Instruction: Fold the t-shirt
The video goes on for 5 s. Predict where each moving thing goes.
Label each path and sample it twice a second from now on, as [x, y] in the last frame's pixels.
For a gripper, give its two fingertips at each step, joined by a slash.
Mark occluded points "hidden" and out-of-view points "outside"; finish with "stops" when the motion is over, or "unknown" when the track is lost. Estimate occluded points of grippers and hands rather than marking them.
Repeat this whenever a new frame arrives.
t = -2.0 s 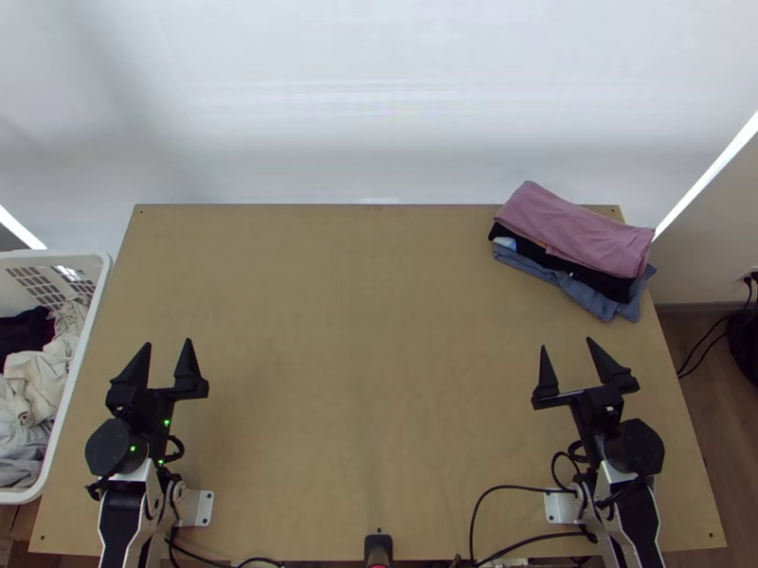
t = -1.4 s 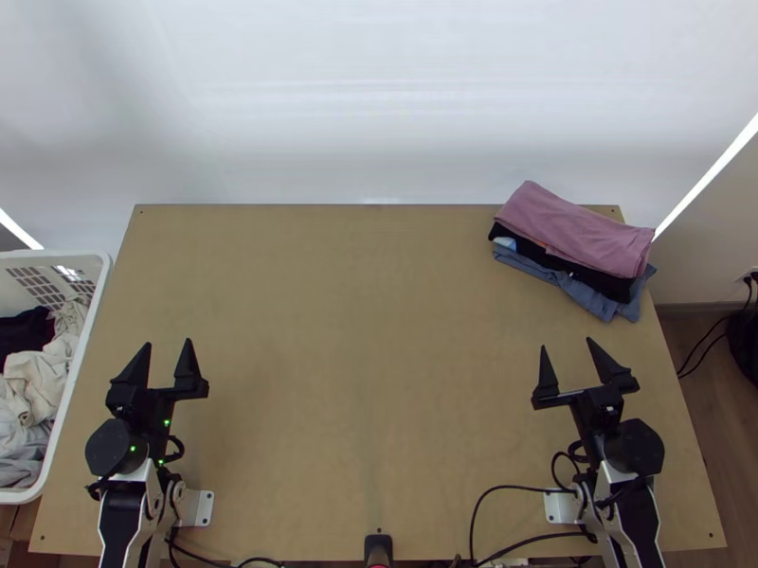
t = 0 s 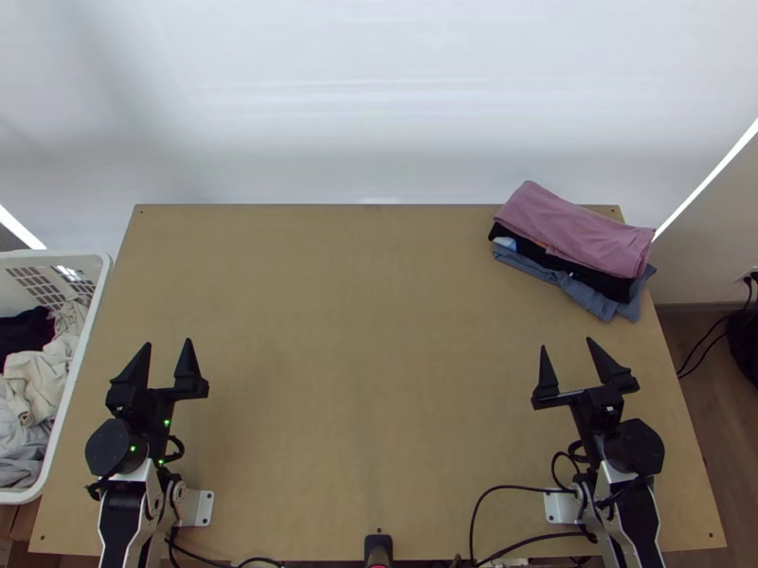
cream printed t-shirt: [33, 381] [33, 381] [33, 381] [33, 381] [33, 381] [33, 381] [33, 381] [33, 381] [32, 378] [28, 367] [21, 349]
robot's left gripper: [172, 339]/[172, 339] [172, 339]/[172, 339] [172, 339]/[172, 339] [178, 340]/[178, 340] [157, 324]/[157, 324] [94, 306]/[94, 306] [21, 347]/[21, 347] [5, 369]/[5, 369] [11, 396]/[11, 396] outside outside

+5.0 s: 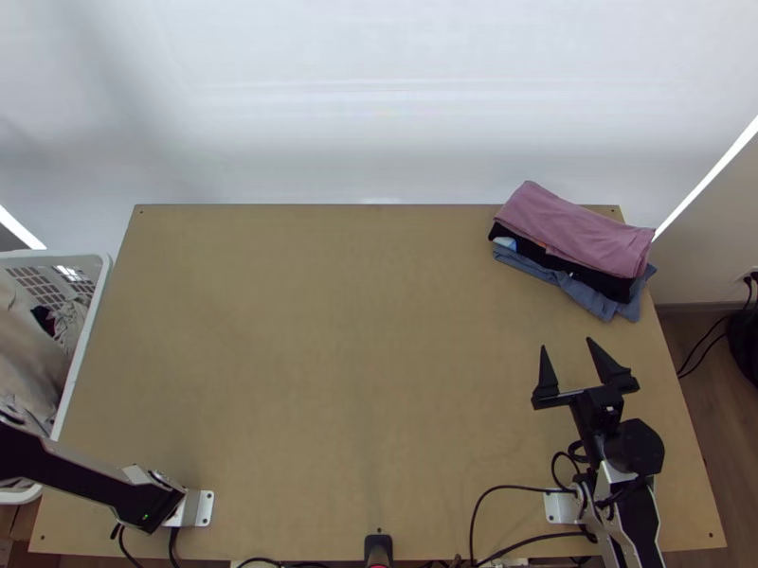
cream printed t-shirt: [21, 349] [62, 266] [207, 290] [253, 329] [290, 360] [290, 360] [290, 360] [290, 360] [292, 358] [301, 353] [308, 351]
robot's left gripper: outside [46, 186]/[46, 186] [271, 255]/[271, 255] [402, 322]/[402, 322] [446, 322]/[446, 322] [294, 330]/[294, 330] [285, 379]/[285, 379] [299, 377]/[299, 377] [326, 313]/[326, 313] [349, 255]/[391, 258] [373, 238]/[373, 238]

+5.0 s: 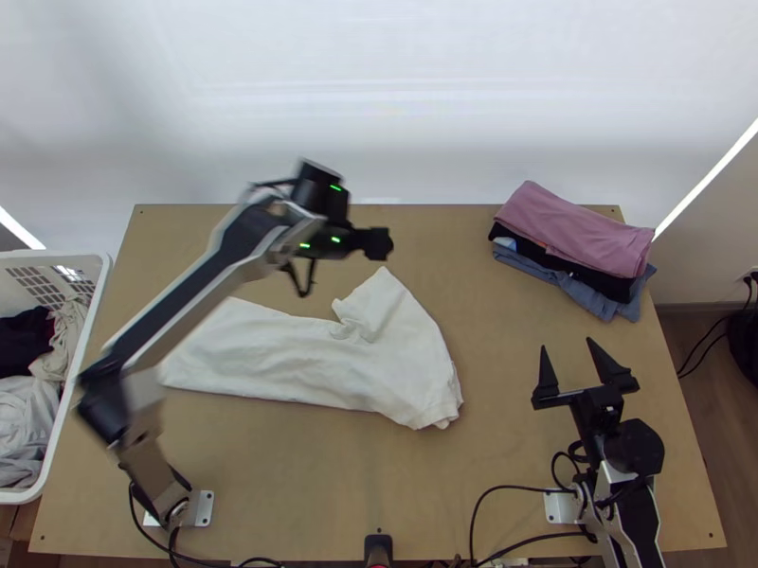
robot's left gripper: [373, 238]/[373, 238] [214, 208]/[214, 208] [160, 279]/[160, 279] [152, 297]/[152, 297] [142, 294]/[142, 294] [144, 292]/[144, 292] [136, 292]/[136, 292] [132, 290]/[132, 290] [125, 292]/[125, 292] [130, 279]/[130, 279] [151, 273]/[151, 273]
robot's right gripper: [566, 340]/[566, 340] [566, 340]/[566, 340] [566, 340]/[566, 340] [548, 344]/[548, 344] [528, 348]/[528, 348] [471, 334]/[471, 334] [439, 346]/[439, 346] [432, 334]/[432, 334] [426, 339]/[426, 339] [446, 319]/[446, 319] [451, 315]/[451, 315]

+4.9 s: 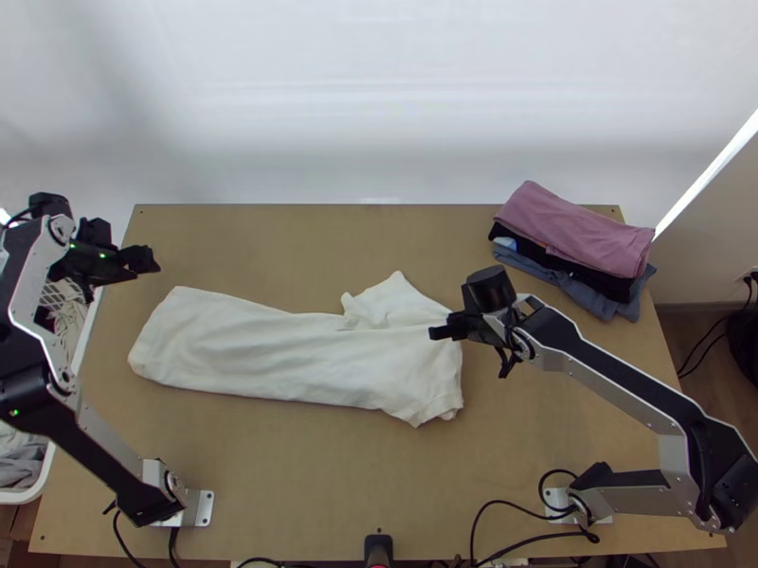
cream printed t-shirt: [311, 350] [313, 350] [316, 336] [320, 301] [324, 265] [329, 194] [353, 197] [366, 291] [365, 400] [362, 385] [358, 357]
robot's left gripper: [149, 271]/[149, 271] [162, 285]/[162, 285] [175, 289]/[175, 289] [178, 289]/[178, 289] [119, 189]/[119, 189] [54, 95]/[54, 95] outside outside [122, 290]/[122, 290] [152, 283]/[182, 262] [169, 239]/[201, 219]
robot's right gripper: [449, 316]/[449, 316] [451, 314]/[451, 314] [451, 313]/[451, 313] [452, 312]/[452, 312] [488, 248]/[488, 248] [582, 93]/[582, 93] outside outside [560, 288]/[560, 288] [528, 258]/[528, 258] [510, 225]/[510, 225]

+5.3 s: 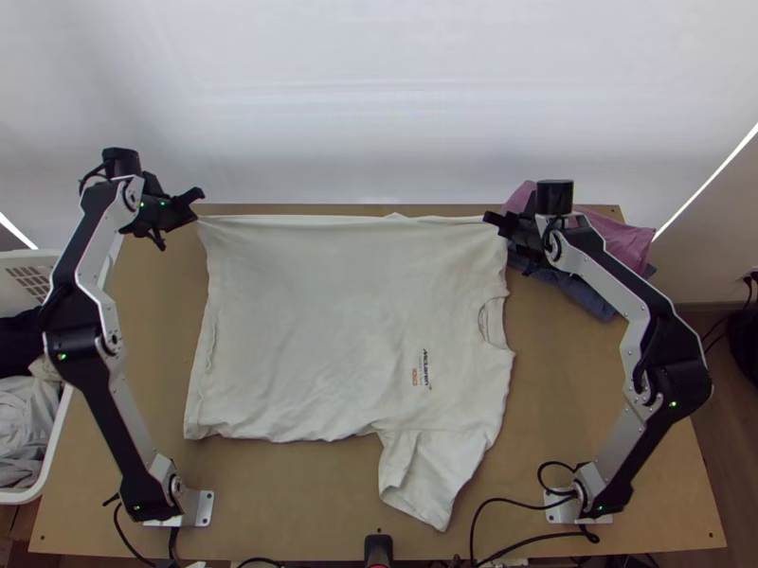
cream printed t-shirt: [355, 338] [360, 343] [361, 346] [361, 346] [361, 346] [361, 346] [361, 346] [361, 346] [361, 345] [361, 345] [361, 321]
robot's left gripper: [176, 224]/[207, 205] [184, 218]/[184, 218] [127, 193]/[127, 193] [167, 288]/[167, 288] [172, 308]/[172, 308] [172, 309]/[172, 309] [166, 340]/[166, 340] [168, 409]/[168, 409] [186, 433]/[186, 433] [198, 424]/[198, 424] [186, 353]/[186, 353]
robot's right gripper: [506, 218]/[506, 218] [515, 220]/[515, 220] [566, 253]/[566, 253] [529, 404]/[529, 404] [505, 435]/[505, 435] [491, 436]/[491, 436] [485, 435]/[485, 435] [485, 434]/[485, 434] [485, 432]/[485, 432] [484, 427]/[484, 427] [495, 372]/[495, 372]

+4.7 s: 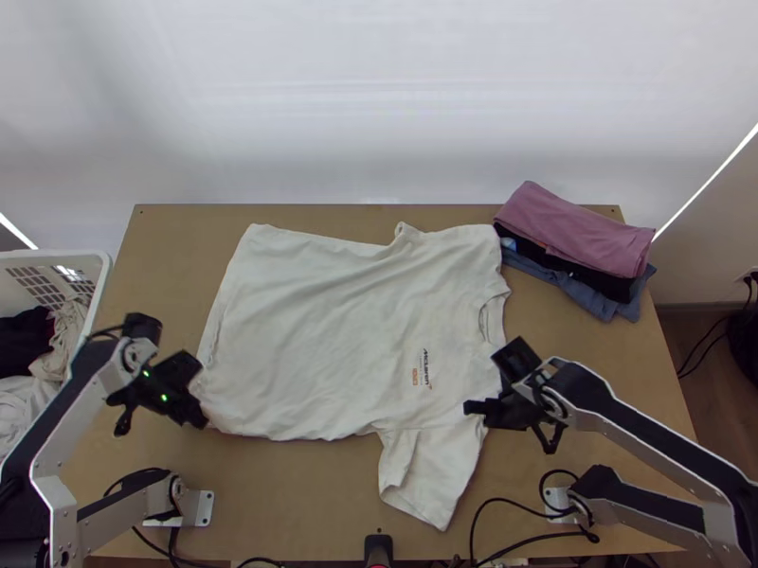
cream printed t-shirt: [361, 344] [361, 305] [349, 272] [359, 250] [369, 228] [366, 336] [361, 411] [361, 393] [360, 368] [359, 354] [360, 361]
robot's left gripper: [200, 414]/[200, 414] [182, 328]/[182, 328] [138, 237]/[183, 237] [101, 113]/[149, 102] outside outside [99, 289]/[148, 282] [161, 281]/[168, 280] [178, 251]/[207, 239] [187, 242]/[221, 227] [199, 256]/[205, 253]
robot's right gripper: [484, 420]/[484, 420] [509, 326]/[509, 326] [522, 238]/[522, 238] [561, 102]/[561, 102] outside outside [569, 307]/[569, 307] [521, 277]/[521, 277] [508, 238]/[508, 238] [498, 232]/[498, 232] [504, 261]/[504, 261]

